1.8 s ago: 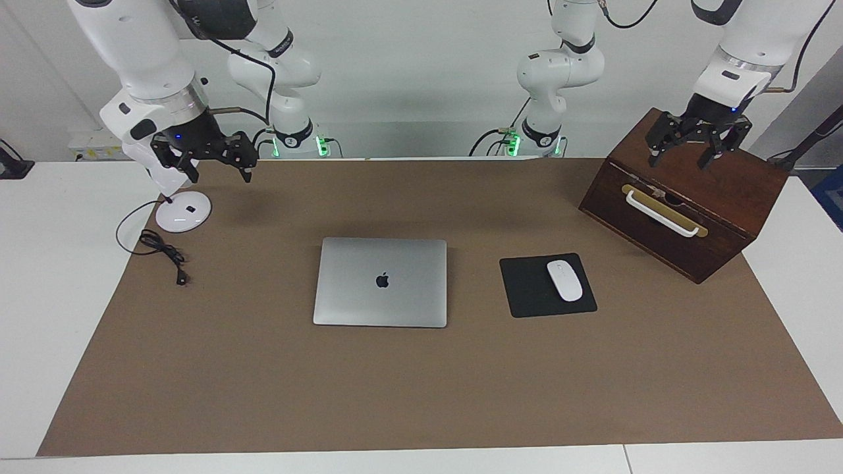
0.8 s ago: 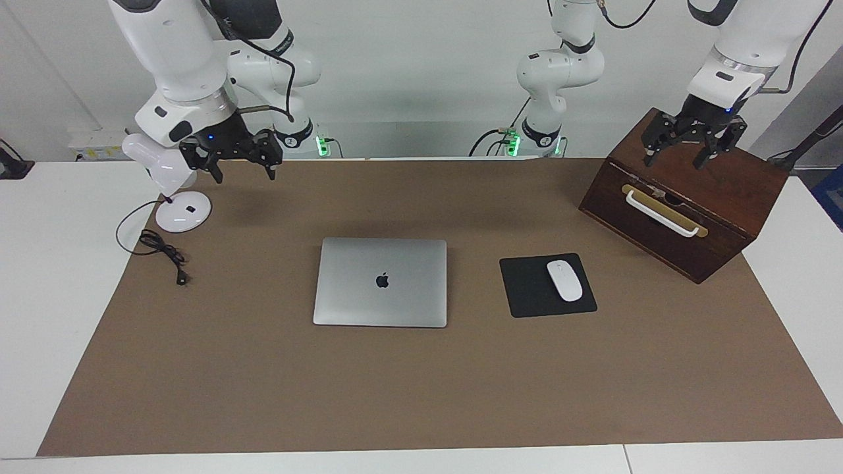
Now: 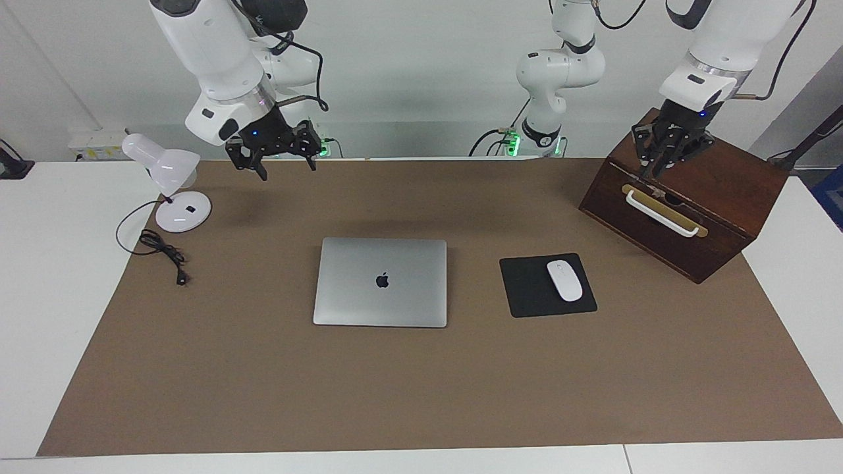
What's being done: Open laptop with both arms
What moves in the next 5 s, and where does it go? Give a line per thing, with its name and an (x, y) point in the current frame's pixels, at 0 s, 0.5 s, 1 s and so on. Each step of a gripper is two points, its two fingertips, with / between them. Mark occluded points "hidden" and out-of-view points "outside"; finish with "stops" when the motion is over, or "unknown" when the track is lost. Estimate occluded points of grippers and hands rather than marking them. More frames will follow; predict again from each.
robot's left gripper: (644, 172)/(657, 173) (645, 180)/(645, 180) (583, 198)/(583, 198) (546, 206)/(547, 206) (507, 232)/(508, 232) (478, 242)/(479, 242) (452, 230)/(452, 230) (440, 237)/(441, 237) (438, 246)/(438, 247) (439, 255)/(440, 255) (439, 258)/(439, 258)
robot's right gripper: (267, 177)/(312, 168) (294, 186)/(336, 175) (315, 181)/(348, 175) (324, 179)/(356, 177) (329, 176)/(360, 175) (335, 178)/(367, 177) (344, 187)/(375, 187) (349, 191)/(378, 193) (348, 200)/(380, 198) (357, 213)/(392, 202) (350, 240)/(383, 224)

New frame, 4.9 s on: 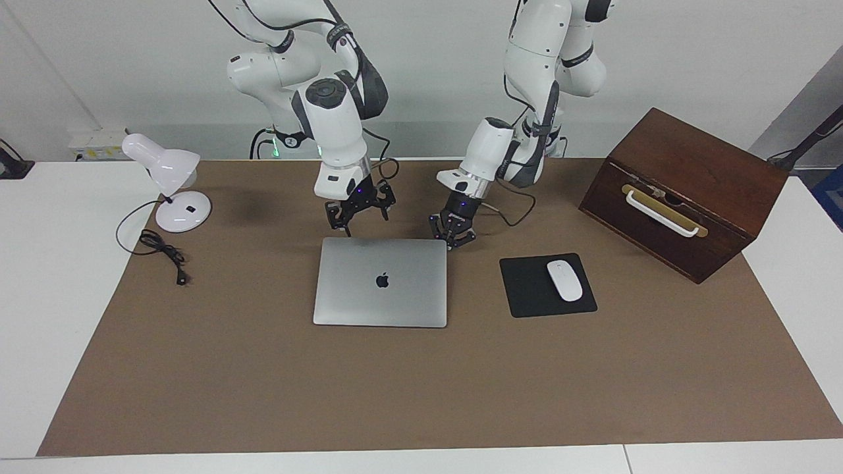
robot's right gripper: (350, 235)/(384, 220) (360, 244)/(388, 227) (361, 259)/(386, 241) (360, 258)/(386, 241) (356, 254)/(382, 237) (355, 253)/(381, 235) (357, 254)/(383, 236) (362, 259)/(387, 241) (367, 263)/(390, 244) (366, 269)/(388, 250) (363, 276)/(386, 256)

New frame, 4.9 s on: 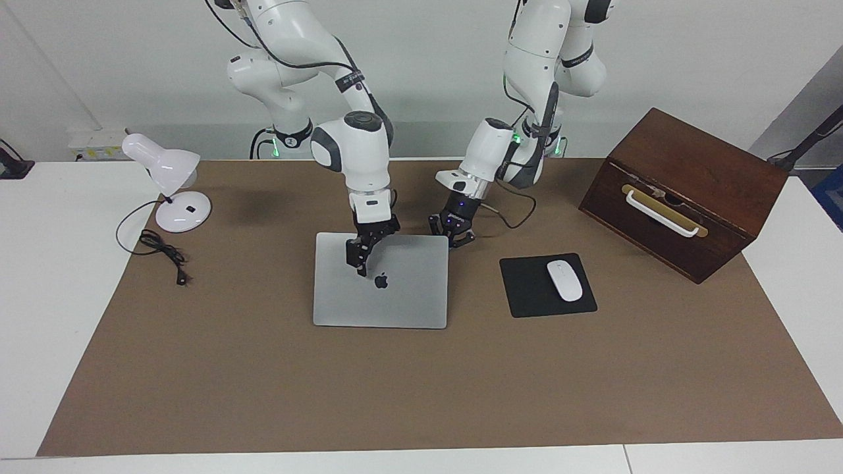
robot's left gripper: (439, 258)/(439, 258) (438, 258)/(439, 258) (438, 258)/(439, 258) (438, 258)/(439, 258) (438, 258)/(439, 258) (438, 258)/(439, 258) (438, 258)/(439, 258) (438, 258)/(439, 258) (439, 260)/(440, 260) (448, 262)/(448, 262) (476, 235)/(476, 235)
robot's right gripper: (363, 275)/(386, 255) (358, 280)/(383, 260) (346, 290)/(373, 270) (339, 296)/(367, 275) (334, 305)/(362, 283) (324, 314)/(354, 291) (324, 314)/(354, 291) (324, 307)/(354, 284) (318, 289)/(352, 265) (302, 256)/(339, 232) (261, 214)/(304, 196)

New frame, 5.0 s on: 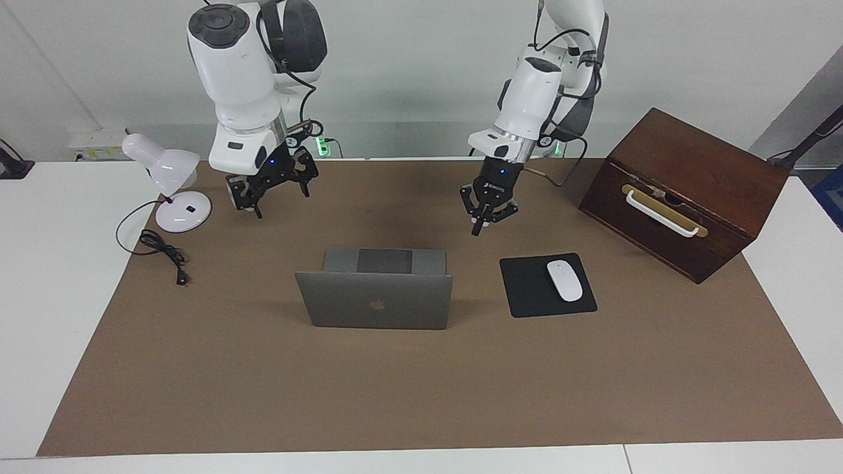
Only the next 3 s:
robot's left gripper: (475, 235)/(476, 235) (528, 201)/(545, 205) (597, 169)/(640, 177) (654, 157)/(699, 159) (664, 154)/(710, 156) (632, 164)/(676, 167) (639, 165)/(684, 166)
robot's right gripper: (261, 215)/(304, 196) (243, 181)/(289, 169) (198, 175)/(246, 171) (181, 179)/(229, 177) stops

